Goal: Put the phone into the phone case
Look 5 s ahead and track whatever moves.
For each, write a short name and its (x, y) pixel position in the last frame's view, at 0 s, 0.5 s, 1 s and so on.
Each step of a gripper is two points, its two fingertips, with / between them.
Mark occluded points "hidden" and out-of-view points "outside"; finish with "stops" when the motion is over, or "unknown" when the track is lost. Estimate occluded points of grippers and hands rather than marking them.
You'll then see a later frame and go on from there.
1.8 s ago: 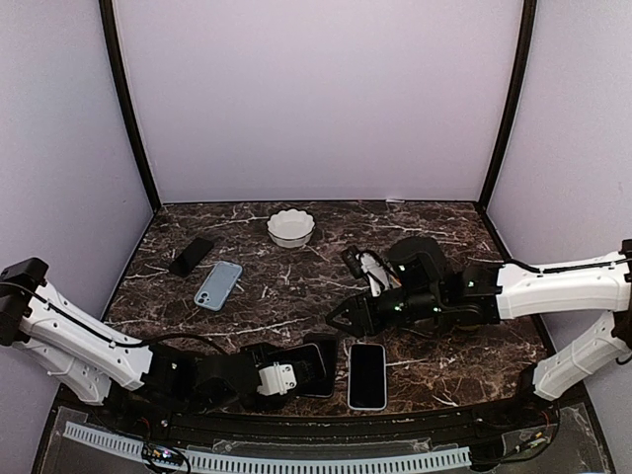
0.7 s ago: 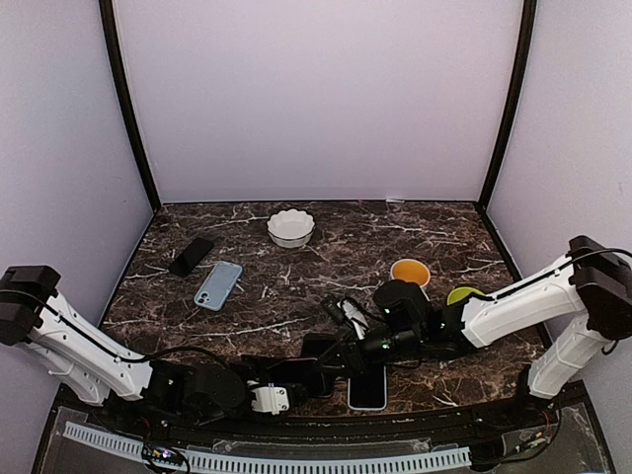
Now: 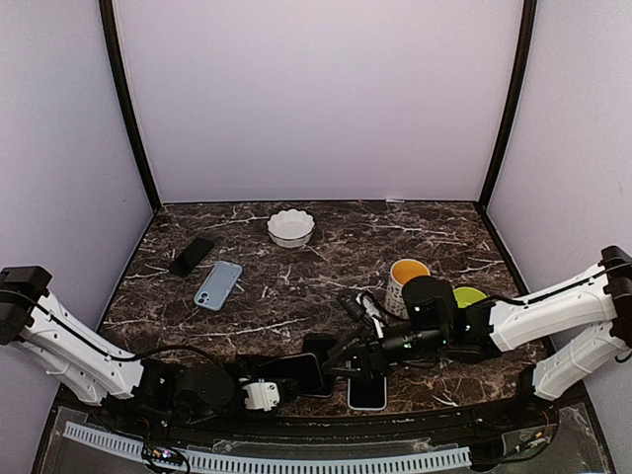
purple phone: (289, 374) (287, 349) (294, 327) (291, 338) (277, 345) (264, 341) (252, 339) (245, 344) (243, 350) (255, 358) (264, 362)
black phone case: (289, 375) (288, 350) (295, 328) (291, 339) (277, 346) (264, 342) (252, 340) (245, 345) (243, 351) (255, 359) (264, 363)
robot's left gripper: (279, 356)/(288, 394) (282, 347)/(294, 391) (287, 324)/(300, 358) (269, 317)/(293, 350) (268, 339)/(287, 369) (249, 336)/(276, 353) (230, 328)/(261, 342) (219, 335)/(251, 349) (199, 344)/(213, 345) (215, 347)/(223, 347) (253, 366)/(261, 368)
robot's right gripper: (324, 370)/(330, 356) (333, 361)/(329, 322) (318, 345)/(321, 303) (335, 311)/(356, 289) (323, 315)/(352, 301) (309, 317)/(339, 308) (291, 333)/(320, 326) (276, 340)/(304, 331) (267, 349)/(282, 345) (260, 348)/(275, 345) (277, 325)/(305, 319)

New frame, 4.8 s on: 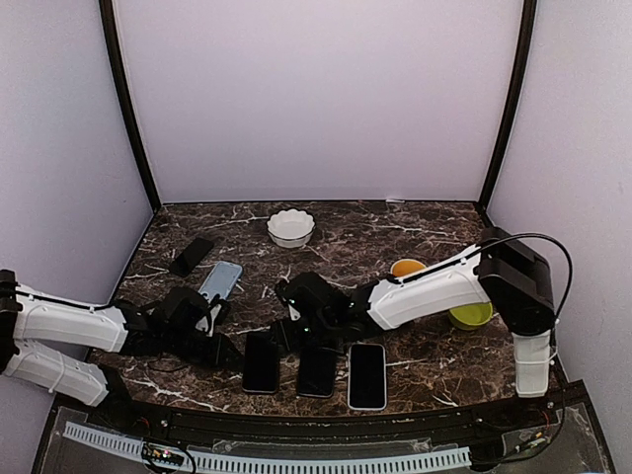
purple phone: (262, 361) (267, 363) (272, 365) (275, 366) (281, 364) (286, 356) (289, 349) stops
black phone case: (262, 362) (267, 364) (272, 366) (275, 367) (280, 367) (285, 361) (288, 356) stops
robot's left gripper: (236, 360)/(242, 360) (226, 335)/(243, 336) (212, 327)/(235, 328) (211, 327)/(234, 330) (216, 324)/(238, 328) (241, 338)/(260, 347) (254, 348)/(271, 356) (259, 348)/(275, 356) (259, 347)/(274, 355) (264, 350)/(278, 357) (263, 346)/(280, 354)
robot's right gripper: (269, 340)/(290, 336) (270, 338)/(304, 328) (252, 356)/(291, 342) (255, 355)/(287, 343) (260, 351)/(290, 344) (268, 329)/(294, 329) (273, 327)/(298, 329) (275, 328)/(300, 330) (274, 327)/(299, 329) (276, 327)/(302, 329) (279, 317)/(292, 319)

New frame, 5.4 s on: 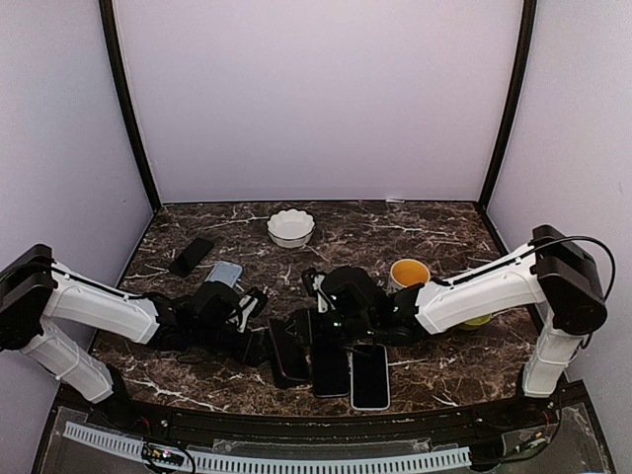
purple phone: (288, 349) (289, 347) (288, 346) (294, 344) (298, 345) (298, 345) (305, 344) (307, 342) (308, 325) (318, 299) (321, 294)
robot's left gripper: (257, 344)/(275, 352) (262, 341)/(281, 350) (264, 345)/(283, 353) (268, 339)/(286, 348) (267, 328)/(290, 341) (270, 328)/(293, 341) (276, 325)/(298, 338) (275, 325)/(294, 336) (257, 307)/(282, 320) (256, 325)/(278, 338) (276, 268)/(284, 298)
robot's right gripper: (281, 332)/(299, 331) (281, 356)/(306, 343) (283, 369)/(307, 354) (287, 366)/(314, 348) (286, 335)/(312, 326) (287, 336)/(312, 330) (296, 337)/(312, 334) (304, 333)/(306, 333) (306, 320)/(308, 320) (320, 278)/(322, 276) (318, 295)/(319, 291)

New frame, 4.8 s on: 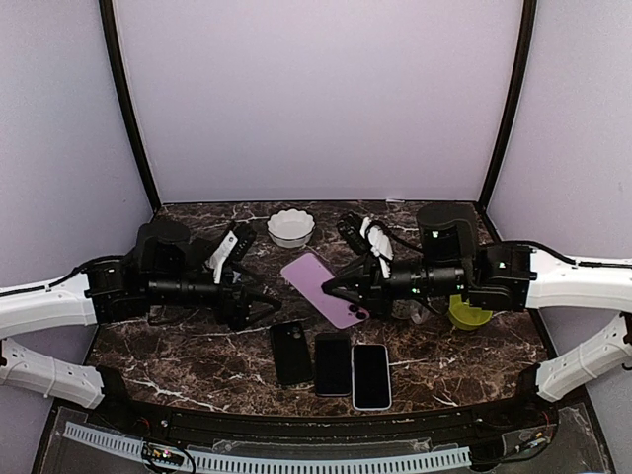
purple phone: (325, 290) (317, 299) (306, 293) (291, 265) (274, 227) (266, 211) (274, 223) (264, 237) (254, 232) (250, 227) (248, 223)
robot's left gripper: (263, 281)/(281, 306) (283, 282)/(283, 305) (290, 292)/(290, 296) (244, 237)/(247, 241) (255, 233)/(258, 236) (257, 235)/(259, 238) (246, 230)/(273, 272) (235, 247)/(253, 295) (249, 263)/(253, 277) (256, 276)/(257, 279) (252, 257)/(255, 260)
robot's right gripper: (324, 287)/(325, 284) (313, 296)/(313, 292) (312, 300)/(312, 296) (312, 226)/(337, 213) (269, 200)/(293, 210) (266, 205)/(267, 206) (276, 217)/(278, 217) (261, 236)/(262, 234) (253, 227)/(254, 225) (252, 233)/(253, 230) (237, 215)/(277, 196)

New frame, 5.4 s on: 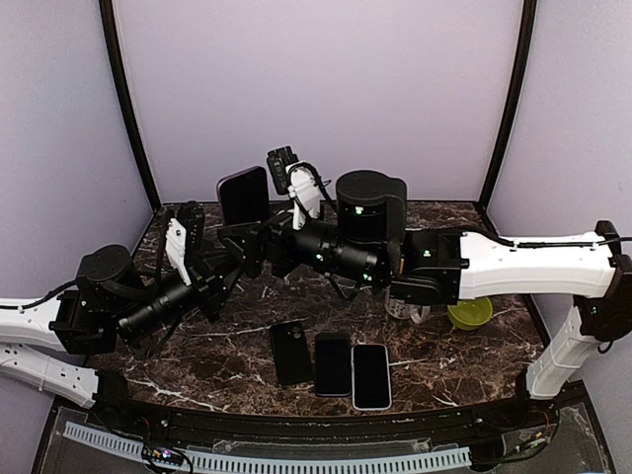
purple phone: (247, 219) (260, 226) (278, 265) (288, 315) (289, 339) (289, 343) stops
robot's left gripper: (248, 252)/(251, 254) (253, 256)/(256, 259) (230, 279)/(263, 296) (220, 309)/(249, 312) (221, 315)/(250, 317) (222, 315)/(251, 318) (221, 314)/(250, 317) stops
robot's right gripper: (220, 233)/(264, 211) (226, 232)/(260, 216) (260, 267)/(294, 256) (270, 323)/(300, 314) (269, 346)/(300, 339) (270, 346)/(301, 339) (270, 349)/(302, 342) (271, 349)/(303, 343) (272, 347)/(304, 341) (272, 348)/(307, 340) (271, 348)/(313, 337)

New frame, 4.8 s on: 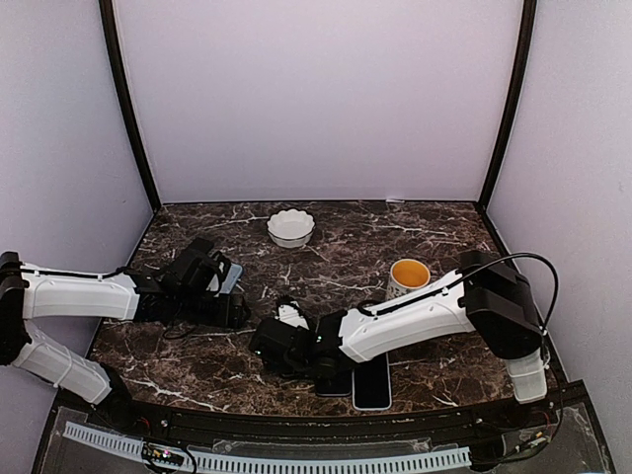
robot's left gripper: (220, 310)/(249, 313) (234, 314)/(252, 316) (251, 333)/(262, 336) (259, 329)/(271, 333) (247, 328)/(259, 332) (238, 329)/(252, 334) (243, 338)/(258, 343) (242, 335)/(258, 341) (232, 324)/(248, 329) (233, 277)/(252, 282) (220, 236)/(247, 245)
robot's right gripper: (271, 348)/(312, 338) (277, 336)/(319, 325) (320, 313)/(327, 312) (307, 326)/(313, 325) (300, 323)/(311, 320) (298, 339)/(313, 335) (302, 358)/(306, 357) (301, 361)/(306, 358) (280, 370)/(283, 368) (269, 363)/(306, 341) (266, 350)/(306, 333)

